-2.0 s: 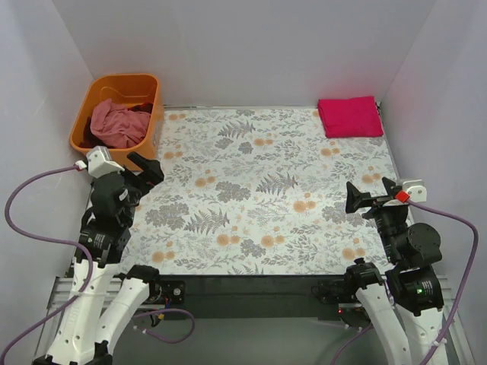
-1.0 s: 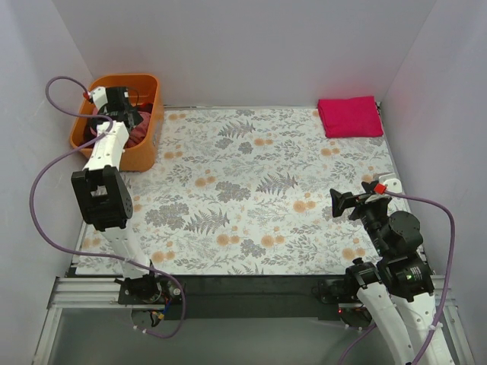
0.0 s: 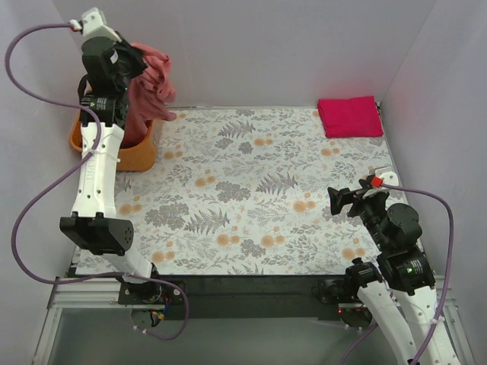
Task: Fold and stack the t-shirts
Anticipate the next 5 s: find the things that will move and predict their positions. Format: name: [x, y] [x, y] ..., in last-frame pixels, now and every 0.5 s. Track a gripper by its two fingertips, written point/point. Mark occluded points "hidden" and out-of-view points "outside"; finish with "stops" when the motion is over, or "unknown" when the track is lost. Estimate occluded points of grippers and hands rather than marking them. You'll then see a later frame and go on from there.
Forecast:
salmon pink t-shirt: [143, 95] [241, 122] [274, 192] [274, 192] [274, 192] [274, 192] [258, 191] [247, 190] [247, 190] [247, 190] [253, 185]
robot's left gripper: [139, 51]/[141, 49] [258, 59]/[260, 60] [206, 141]/[227, 134] [204, 209]/[224, 199] [225, 209]/[238, 204] [229, 210]/[236, 208] [208, 212]/[210, 212] [162, 188]/[168, 188] [183, 195]/[193, 191] [185, 215]/[190, 212] [181, 216]/[185, 213]
robot's right gripper: [329, 186]/[357, 179] [338, 175]/[369, 168] [328, 182]/[357, 171] [304, 192]/[327, 183] [272, 199]/[291, 188] [268, 188]/[272, 186] [260, 132]/[260, 132] [280, 160]/[290, 155] [321, 187]/[324, 188] [317, 193]/[317, 193] [327, 180]/[327, 180]

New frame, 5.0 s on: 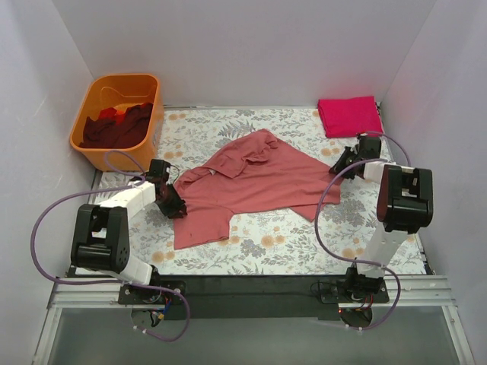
salmon pink t-shirt: [253, 185] [253, 182] [253, 181] [253, 181] [253, 181] [254, 181] [255, 187] [260, 195] [260, 195] [265, 192] [271, 190]
robot's left gripper: [181, 216]/[185, 213] [180, 214]/[184, 211] [181, 200]/[193, 195] [259, 198]/[265, 199] [273, 203]/[279, 205] [279, 200]/[283, 201] [260, 232]/[264, 233] [254, 240]/[260, 241] [267, 213]/[282, 215] [206, 207]/[221, 202] [187, 216]/[202, 209]
robot's right gripper: [331, 171]/[332, 171] [341, 151]/[343, 151] [334, 171]/[337, 172] [331, 173]/[334, 174] [329, 172]/[331, 172] [327, 171]/[329, 172] [324, 168]/[326, 169] [329, 149]/[332, 150] [311, 172]/[318, 174] [311, 192]/[319, 194] [330, 166]/[338, 168]

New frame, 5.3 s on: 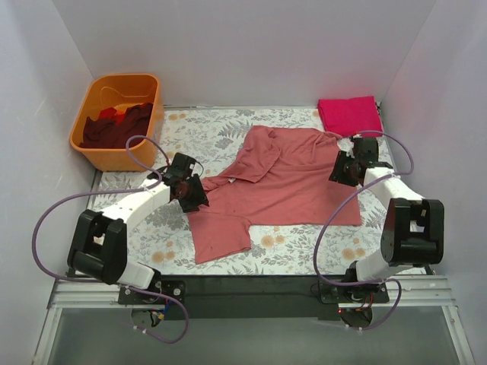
salmon pink t-shirt: [275, 188] [272, 182] [270, 177] stops
robot's left gripper: [198, 209]/[208, 205] [199, 200]/[206, 196] [190, 182]/[203, 173] [171, 202]/[189, 191] [171, 212]/[189, 201] [173, 213]/[190, 203] [180, 223]/[197, 214] [185, 227]/[198, 222] [187, 222]/[200, 218] [189, 223]/[198, 220] [193, 222]/[194, 222]
robot's right gripper: [330, 179]/[338, 181] [330, 190]/[338, 192] [330, 169]/[340, 171] [344, 195]/[360, 200] [343, 199]/[355, 203] [348, 199]/[352, 201] [346, 204]/[346, 204] [337, 206]/[337, 206] [338, 207]/[338, 207] stops

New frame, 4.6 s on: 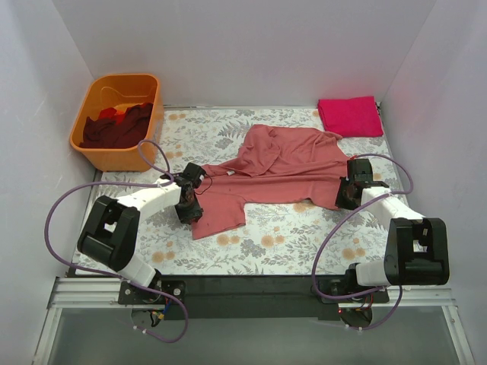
salmon pink t-shirt: [269, 176] [269, 177] [267, 163] [257, 162] [255, 181] [262, 210] [267, 206] [268, 202] [268, 205] stops
robot's left gripper: [191, 223]/[196, 221] [189, 222]/[191, 221] [169, 170]/[171, 168] [125, 129]/[127, 127] [77, 96]/[80, 94] [186, 119]/[188, 119] [201, 139]/[202, 139] [200, 133]/[202, 132] [193, 140]/[195, 139] [194, 166]/[196, 165] [194, 174]/[196, 174]
robot's right gripper: [341, 206]/[341, 206] [341, 207]/[341, 207] [355, 176]/[355, 176] [397, 140]/[397, 140] [427, 127]/[427, 127] [360, 150]/[360, 150] [349, 152]/[349, 152] [355, 145]/[355, 145] [357, 163]/[357, 163] [359, 177]/[359, 177] [356, 187]/[356, 187]

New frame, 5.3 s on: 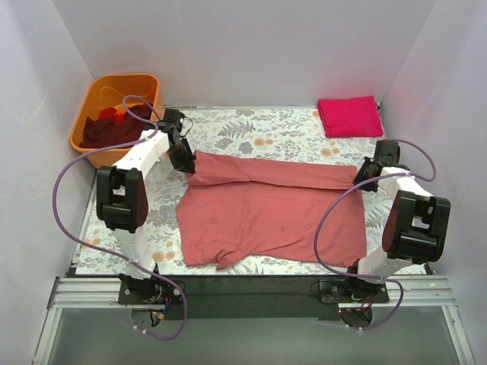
salmon pink t-shirt: [269, 209] [269, 210] [269, 210] [269, 209] [271, 202] [273, 197] stops
robot's left gripper: [193, 173]/[195, 172] [190, 186]/[192, 185] [181, 182]/[194, 174] [196, 169]/[198, 167] [199, 165]/[200, 164] [190, 157]/[203, 149] [186, 181]/[207, 174] [194, 189]/[207, 186] [214, 154]/[216, 154] [217, 150]/[219, 149] [217, 146]/[219, 146]
robot's right gripper: [357, 186]/[357, 186] [354, 197]/[354, 197] [355, 180]/[360, 183] [349, 167]/[352, 169] [353, 160]/[354, 162] [350, 141]/[356, 146] [276, 164]/[285, 164] [245, 188]/[252, 185] [238, 182]/[243, 178] [225, 172]/[228, 170] [228, 166]/[231, 164]

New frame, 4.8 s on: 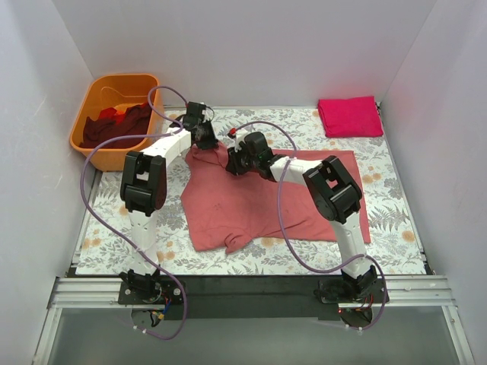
robot's left gripper: [217, 146]/[218, 146] [218, 147]/[220, 146] [218, 149]/[220, 148] [210, 150]/[212, 149] [201, 181]/[203, 180] [198, 195]/[202, 193] [179, 182]/[195, 173] [188, 197]/[203, 188] [190, 200]/[203, 193] [195, 197]/[204, 192] [197, 196]/[200, 194]
robot's right gripper: [226, 169]/[229, 167] [226, 163]/[230, 161] [228, 161]/[228, 161] [228, 167]/[228, 167] [234, 183]/[234, 183] [238, 188]/[239, 187] [284, 160]/[291, 158] [245, 192]/[250, 192] [239, 191]/[243, 193] [236, 191]/[240, 193] [239, 193]/[239, 193]

